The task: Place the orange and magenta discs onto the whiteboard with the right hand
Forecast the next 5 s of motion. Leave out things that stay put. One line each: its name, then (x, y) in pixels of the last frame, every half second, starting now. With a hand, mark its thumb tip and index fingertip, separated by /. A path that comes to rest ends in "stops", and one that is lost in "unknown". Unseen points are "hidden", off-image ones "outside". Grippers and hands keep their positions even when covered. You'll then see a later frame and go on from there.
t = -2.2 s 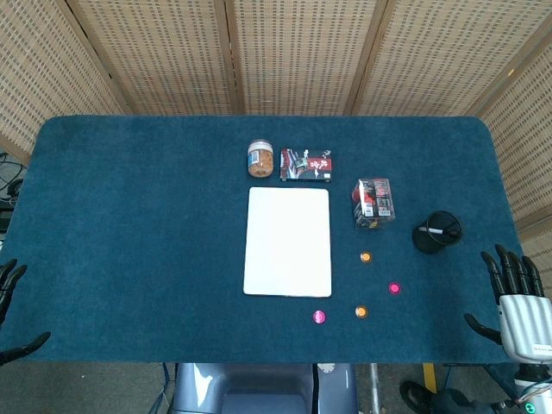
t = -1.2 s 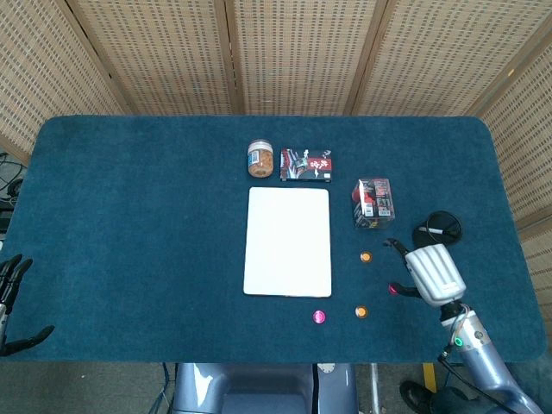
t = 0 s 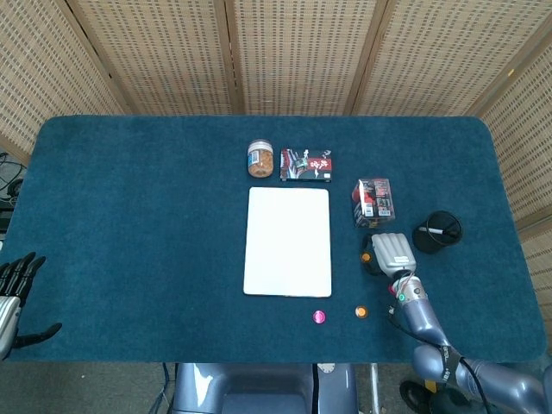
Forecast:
orange disc: (366, 257) (366, 257) (366, 257) (359, 253) (313, 243) (257, 259) (256, 266) stops
left robot hand: (61, 324)/(45, 257) (60, 323)/(44, 256) (60, 323)/(44, 256) (61, 322)/(45, 256) (62, 321)/(46, 254) (60, 319)/(43, 251) (64, 321)/(50, 254) (68, 324)/(56, 257) stops
right robot hand: (367, 265)/(364, 249) (367, 264)/(364, 251) (366, 264)/(365, 251) (360, 260)/(358, 247) (315, 250)/(312, 235) (267, 265)/(260, 246) (313, 268)/(305, 241) (385, 282)/(381, 260) (395, 293)/(391, 273) (392, 296)/(389, 279) (394, 295)/(391, 281)

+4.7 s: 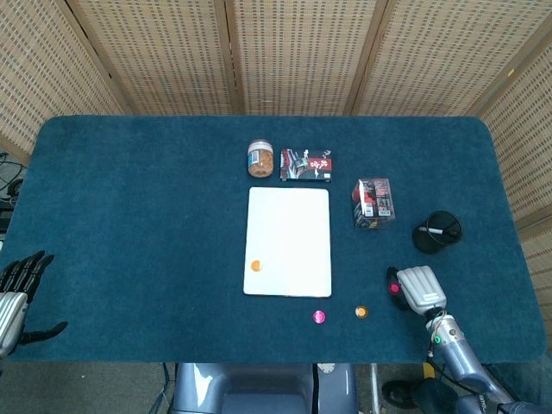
magenta disc: (394, 288) (394, 288) (387, 284) (349, 255) (304, 253) (294, 258) stops
right robot hand: (393, 296)/(390, 280) (395, 295)/(392, 281) (389, 291)/(385, 277) (351, 262)/(347, 247) (308, 260)/(301, 233) (311, 271)/(302, 237) (354, 293)/(348, 272) (366, 317)/(360, 298) (362, 319)/(357, 303) (363, 318)/(359, 304) (359, 315)/(356, 301)

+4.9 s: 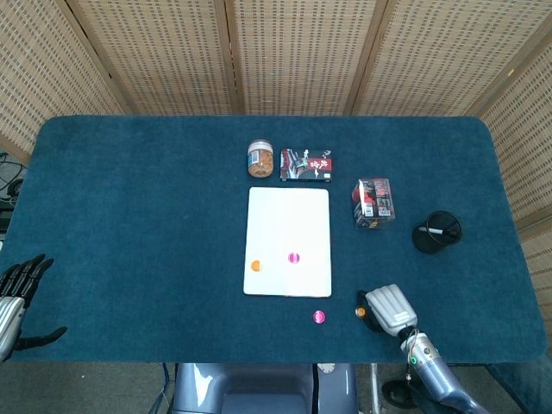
orange disc: (361, 311) (341, 297) (306, 286) (277, 282) stops
magenta disc: (319, 317) (319, 317) (319, 317) hidden (319, 317) (319, 317) (319, 317) (319, 317) (319, 318) (318, 320) (317, 298)
right robot hand: (363, 318)/(360, 304) (345, 304)/(341, 289) (311, 293)/(307, 278) (282, 291)/(273, 268) (285, 293)/(273, 266) (307, 314)/(297, 290) (322, 330)/(312, 306) (325, 329)/(315, 306) (323, 326)/(315, 309) (321, 327)/(315, 313) (318, 306)/(314, 291)

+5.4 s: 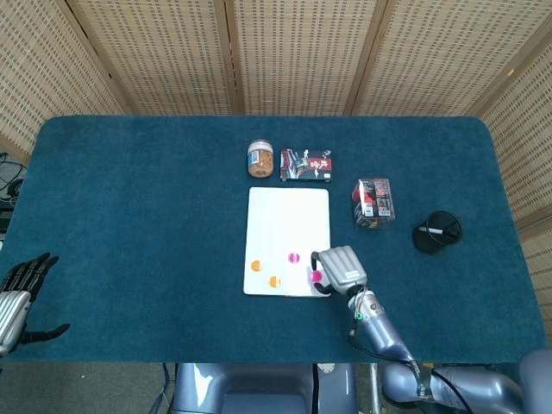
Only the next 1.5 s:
magenta disc: (317, 276) (308, 267) stops
right robot hand: (316, 285)/(314, 268) (307, 276)/(306, 260) (308, 279)/(306, 263) (309, 280)/(307, 264)

